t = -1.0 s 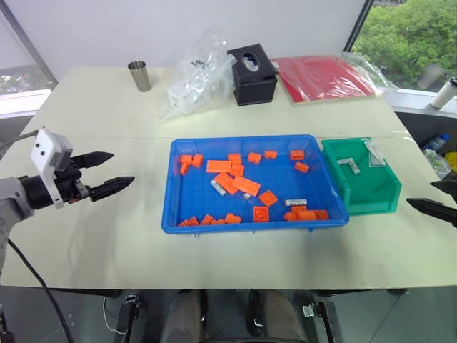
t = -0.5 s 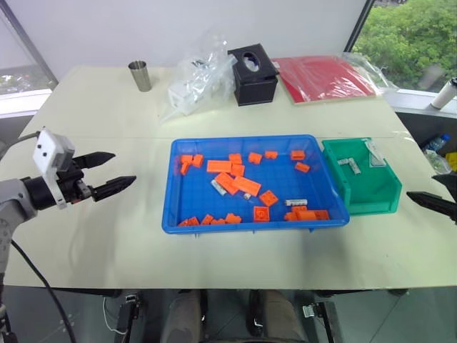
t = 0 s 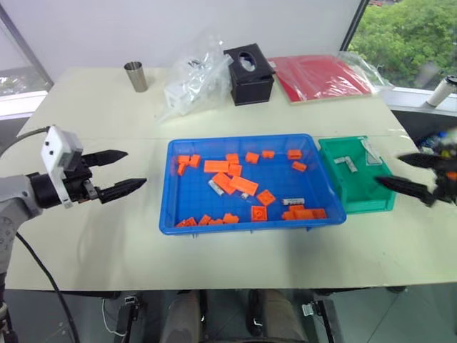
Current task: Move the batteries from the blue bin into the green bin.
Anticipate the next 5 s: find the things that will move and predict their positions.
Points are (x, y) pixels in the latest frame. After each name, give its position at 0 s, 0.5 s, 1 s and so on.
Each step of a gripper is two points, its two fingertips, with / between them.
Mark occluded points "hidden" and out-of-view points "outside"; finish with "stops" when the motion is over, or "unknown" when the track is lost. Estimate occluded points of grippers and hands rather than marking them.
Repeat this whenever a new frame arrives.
white battery: (216, 187) (216, 187) (214, 187) (211, 189) (208, 191) (236, 153) (348, 161) (354, 185) hidden (352, 184) hidden
long orange brick: (243, 186) (243, 186) hidden hidden hidden (253, 183) (251, 182) (251, 182) (245, 179) (216, 160) (193, 180)
left gripper: (129, 154)/(147, 179) (159, 178)/(167, 213) (163, 174)/(171, 209) (165, 172)/(174, 207) (166, 170)/(176, 206) (174, 174)/(181, 209) (179, 173)/(186, 208) (182, 171)/(189, 207) (182, 171)/(189, 206) (181, 168)/(189, 203) (183, 166)/(191, 200)
right gripper: (396, 157)/(374, 179) (248, 166)/(231, 185) (219, 181)/(201, 198) (215, 185)/(198, 204) (207, 188)/(201, 195) (238, 152)/(234, 156) (335, 154)/(328, 159) (282, 158)/(269, 167) (259, 176)/(241, 186) (223, 161)/(212, 170) (224, 167)/(215, 188)

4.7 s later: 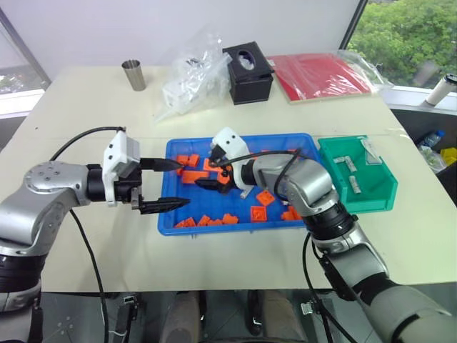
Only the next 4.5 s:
white battery: (246, 191) (246, 190) (245, 190) (244, 191) (288, 189) (350, 187) (351, 192) stops
white battery: (291, 201) (291, 201) (291, 201) (291, 201) (291, 201) (291, 201) (291, 201) (291, 199) (306, 180) (370, 145)
left gripper: (183, 166)/(191, 200) (183, 165)/(191, 200) (183, 165)/(191, 199) (183, 164)/(191, 199) (185, 163)/(193, 197) (187, 162)/(195, 195) (186, 159)/(194, 193) stops
right gripper: (208, 164)/(194, 182) (234, 168)/(229, 193) (248, 174)/(247, 200) (245, 183)/(243, 199) (300, 175)/(291, 186) (357, 159)/(340, 175) (304, 165)/(294, 189) (290, 184)/(284, 203) (301, 176)/(296, 183) (366, 143)/(361, 147)

